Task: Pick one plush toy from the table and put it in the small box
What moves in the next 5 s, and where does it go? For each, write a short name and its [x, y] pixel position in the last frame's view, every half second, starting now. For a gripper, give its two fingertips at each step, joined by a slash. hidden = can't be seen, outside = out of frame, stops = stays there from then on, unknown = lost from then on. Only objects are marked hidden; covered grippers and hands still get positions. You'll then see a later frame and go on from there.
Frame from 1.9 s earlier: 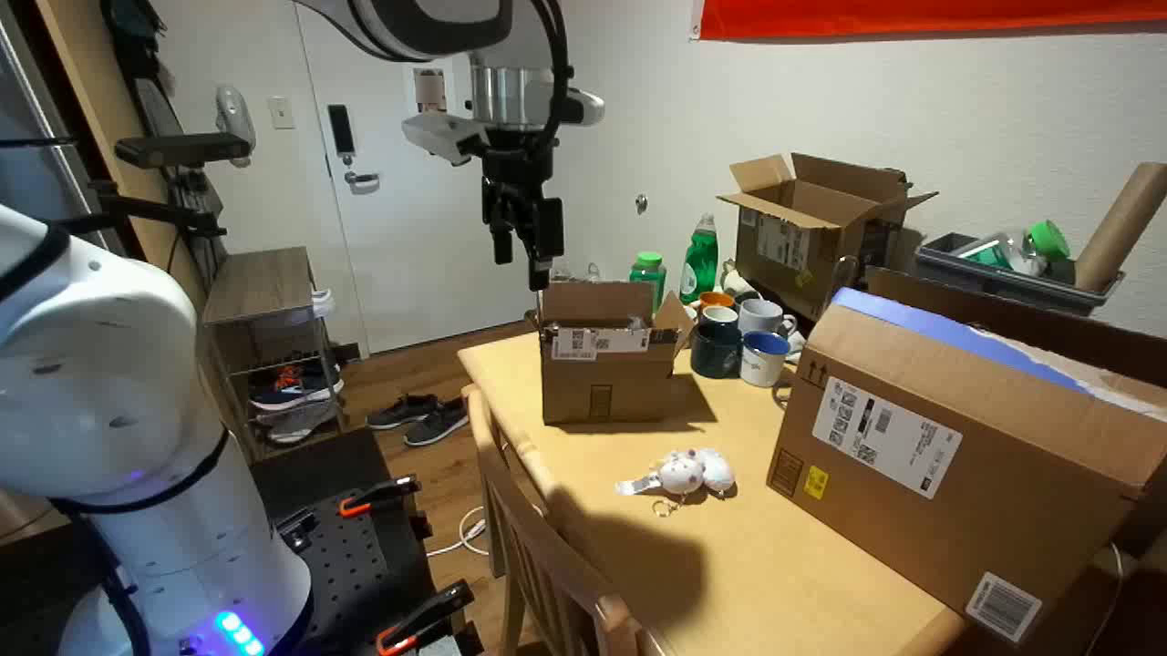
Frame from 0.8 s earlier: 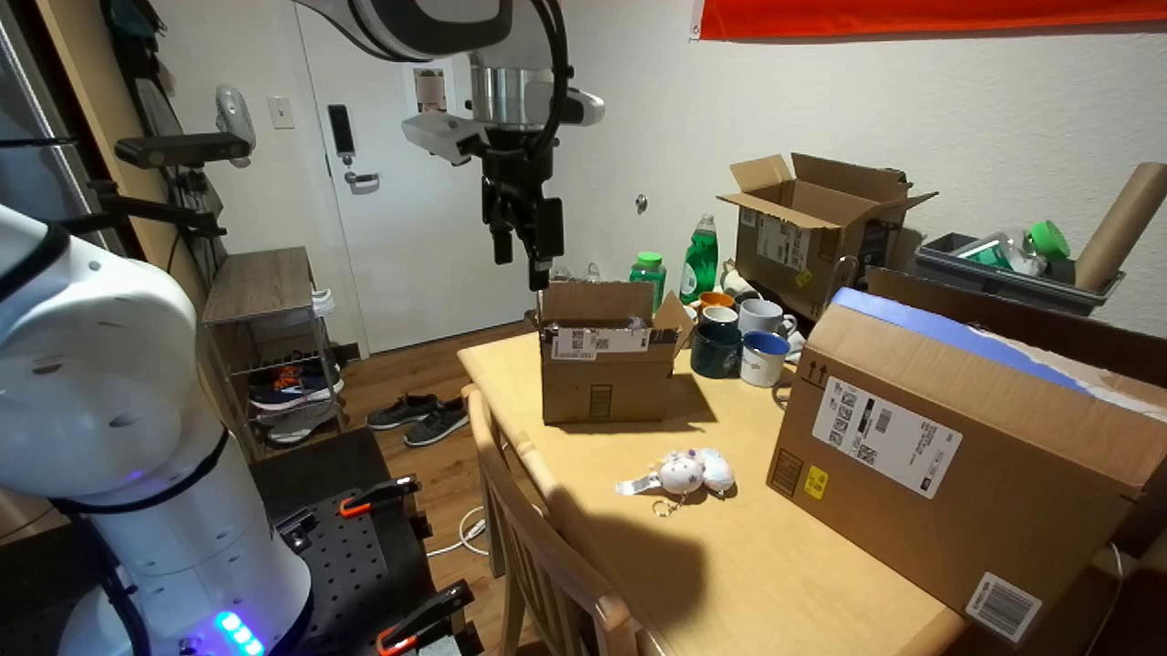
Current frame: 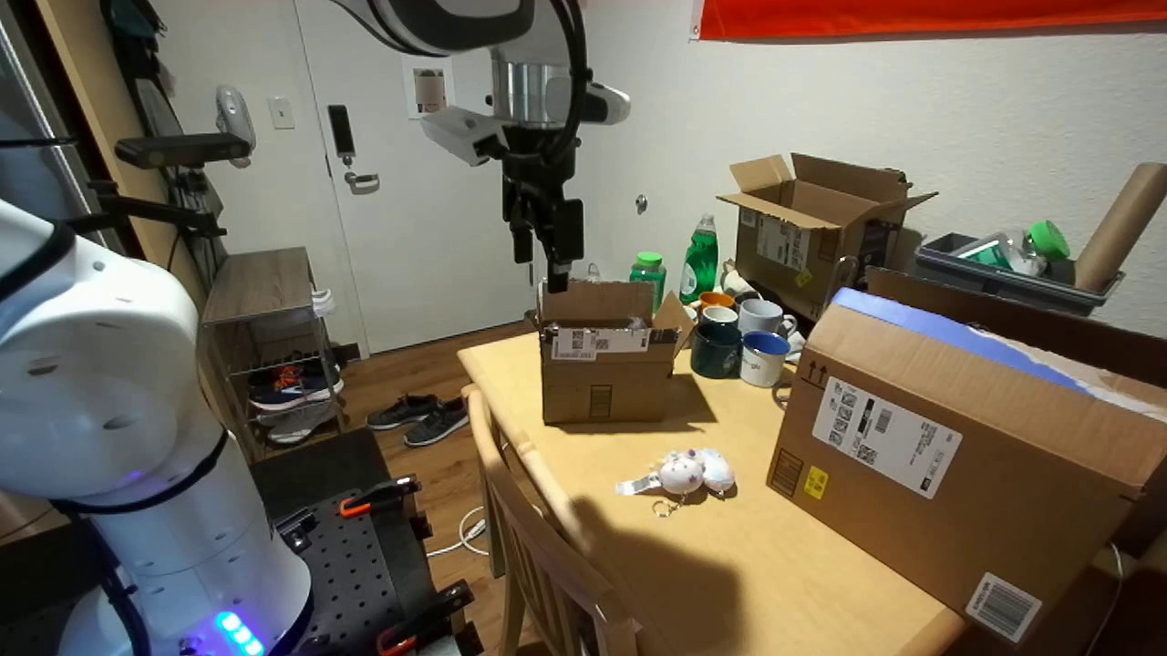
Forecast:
gripper: [559, 289]/[526, 262] [603, 303]/[565, 271] [637, 324]/[596, 291] [660, 353]/[618, 317] [663, 381]/[622, 344] [663, 397]/[623, 361] [667, 415]/[628, 379] [668, 428]/[630, 392] [697, 425]/[657, 390] [713, 422]/[673, 388] [715, 440]/[675, 405]

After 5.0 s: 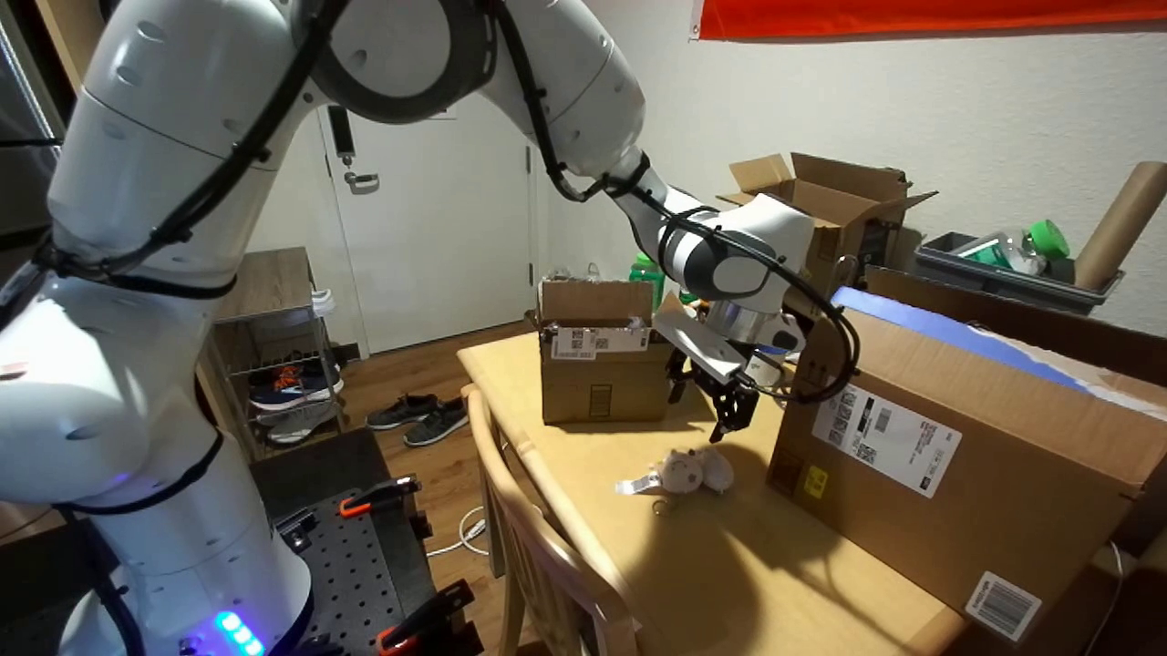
white spotted plush toy with tag: [678, 474] [678, 474] [678, 474] [678, 474] [678, 474] [678, 474] [678, 474] [677, 474] [677, 468] [670, 447] [652, 406]
gripper: [715, 440]/[675, 405] [709, 452]/[670, 416] [697, 465]/[660, 427] [690, 476]/[654, 437] [684, 475]/[649, 437] [689, 484]/[654, 444] [693, 488]/[658, 447] [683, 480]/[666, 460] [676, 469]/[674, 466] [669, 446]/[667, 444] [648, 409]/[646, 406]

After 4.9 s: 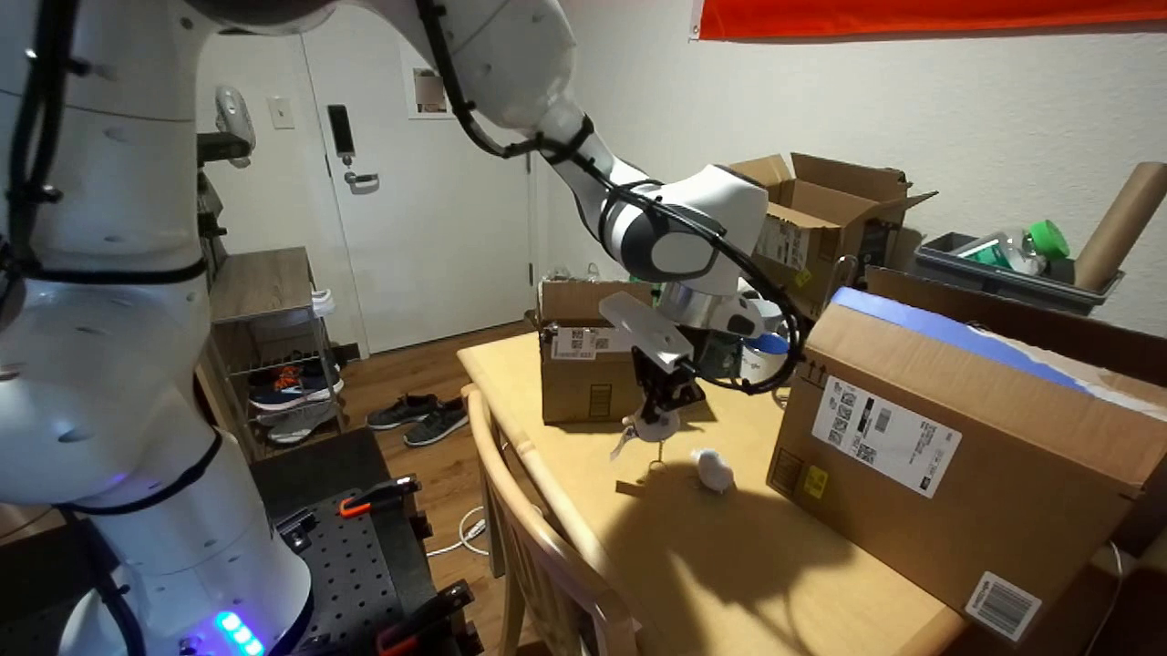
white spotted plush toy with tag: [653, 423] [649, 361] [649, 284] [654, 238] [662, 228] [658, 227] [647, 232] [632, 247] [618, 272] [606, 286] [600, 300]
gripper: [652, 421]/[650, 419] [646, 360]/[643, 358] [643, 281]/[640, 279] [649, 232]/[646, 231] [660, 222]/[657, 221] [656, 222]/[654, 221] [644, 226]/[642, 225] [629, 243]/[626, 242] [615, 268]/[613, 267] [604, 280]/[601, 279] [598, 297]/[596, 296]

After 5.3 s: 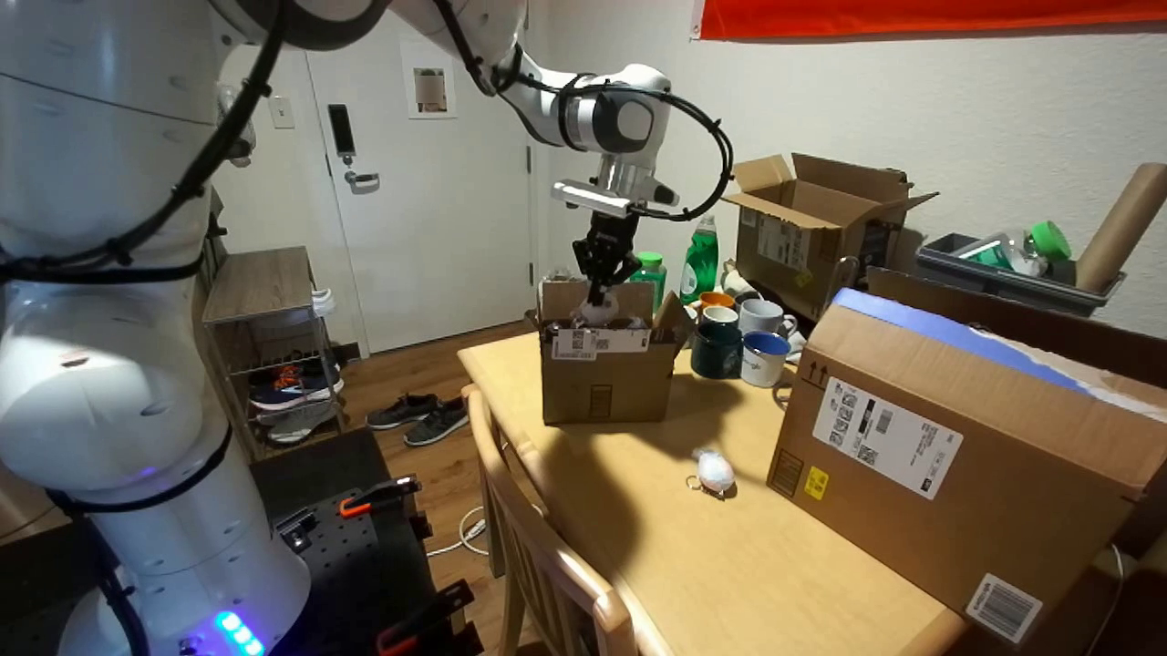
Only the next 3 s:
gripper: [596, 305]/[594, 304] [596, 320]/[594, 319] [604, 325]/[601, 324] [611, 330]/[608, 329] [627, 329]/[602, 318] [635, 292]/[597, 277] [612, 259]/[573, 246]

